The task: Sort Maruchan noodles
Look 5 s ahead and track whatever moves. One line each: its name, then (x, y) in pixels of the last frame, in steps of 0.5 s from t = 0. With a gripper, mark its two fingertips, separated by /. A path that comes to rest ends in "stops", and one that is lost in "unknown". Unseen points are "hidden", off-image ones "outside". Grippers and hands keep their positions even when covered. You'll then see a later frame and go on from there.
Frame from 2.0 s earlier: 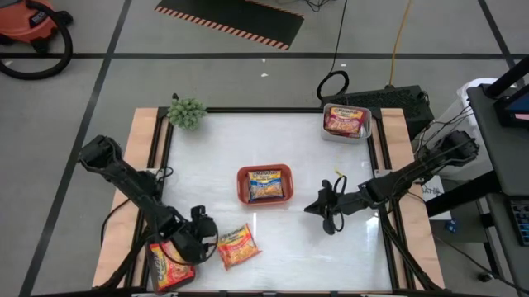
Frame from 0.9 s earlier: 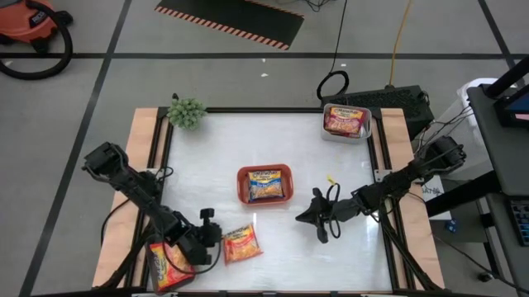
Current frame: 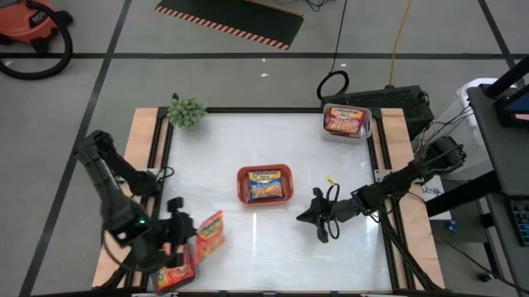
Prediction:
orange Maruchan noodle packet: (209, 236) (178, 243) (168, 247) (166, 253) (168, 258) stops
robot's left gripper: (201, 233)/(201, 233) (167, 245)/(167, 245) (151, 242)/(151, 242) (148, 270)/(148, 270) (151, 281)/(154, 286) (174, 276)/(175, 285) (173, 279)/(174, 288) (178, 270)/(179, 279) (221, 229)/(222, 238) (250, 190)/(249, 199) (237, 164)/(237, 164)
robot's right gripper: (296, 218)/(296, 218) (297, 218)/(297, 218) (297, 218)/(297, 218) (297, 218)/(297, 218) (296, 218)/(296, 218) (296, 218)/(296, 218) (296, 218)/(296, 218) (295, 218)/(295, 218) (297, 211)/(297, 211) (314, 176)/(314, 176) (319, 162)/(319, 162)

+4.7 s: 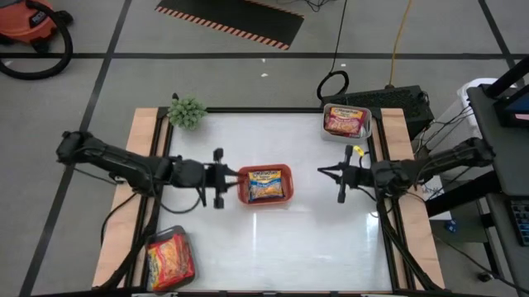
robot's left gripper: (246, 177)/(246, 183) (232, 165)/(232, 166) (223, 168)/(223, 169) (218, 172)/(218, 172) (218, 172)/(218, 172) (218, 172)/(218, 172) (218, 172)/(218, 172) (218, 172)/(218, 172) (218, 172)/(218, 172) (217, 172)/(217, 172) (213, 169)/(213, 170)
robot's right gripper: (318, 170)/(318, 170) (319, 164)/(319, 164) (321, 162)/(321, 162) (321, 164)/(321, 164) (322, 166)/(322, 166) (323, 165)/(323, 165) (328, 170)/(328, 170) (331, 173)/(331, 173) stops

